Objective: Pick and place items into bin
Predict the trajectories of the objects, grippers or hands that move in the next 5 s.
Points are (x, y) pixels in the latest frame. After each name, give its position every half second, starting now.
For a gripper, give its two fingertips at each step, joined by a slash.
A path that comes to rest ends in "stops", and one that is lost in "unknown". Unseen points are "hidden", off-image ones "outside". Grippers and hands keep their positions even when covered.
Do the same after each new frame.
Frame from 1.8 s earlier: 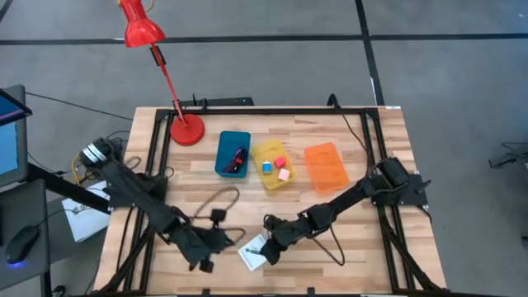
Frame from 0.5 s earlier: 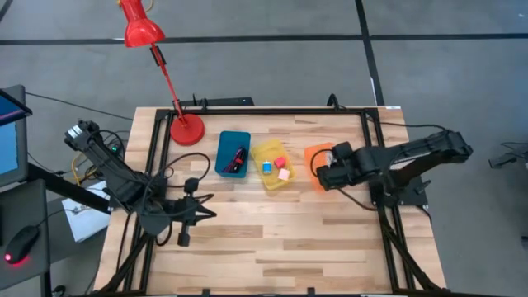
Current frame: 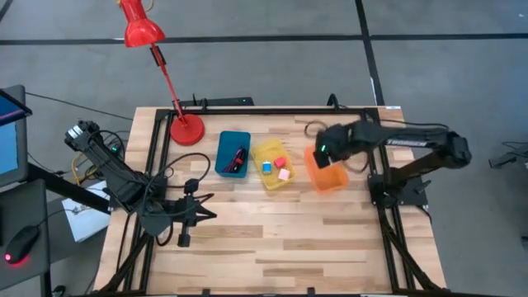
white product box: hidden (327, 167) (326, 167) (330, 171) (327, 171) (326, 171) (325, 162) (324, 159) (322, 163) (321, 169) (318, 175)
robot's right gripper: (333, 157)/(335, 156) (325, 167)/(327, 166) (324, 166)/(327, 165) (329, 173)/(338, 170) (321, 166)/(329, 163) (324, 170)/(330, 168) (325, 162)/(327, 162) (326, 160)/(328, 161) (322, 162)/(326, 162) (322, 172)/(329, 173) (313, 181)/(321, 180)

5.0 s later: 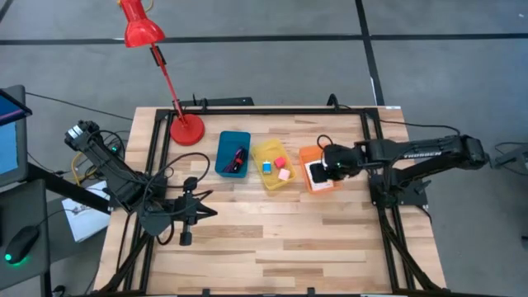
robot's left gripper: (218, 213)/(218, 213) (198, 185)/(198, 185) (171, 150)/(171, 150) (171, 147)/(171, 147) (185, 160)/(185, 160) (188, 165)/(188, 165) (189, 164)/(189, 164) (183, 157)/(183, 157) (193, 184)/(193, 184) (198, 191)/(198, 191) (199, 193)/(199, 193)
robot's right gripper: (313, 181)/(321, 180) (318, 163)/(322, 156) (328, 168)/(327, 156) (322, 157)/(323, 146) (315, 168)/(313, 157) (316, 163)/(315, 152) (329, 177)/(326, 166) (333, 180)/(329, 169) (330, 169)/(328, 159) stops

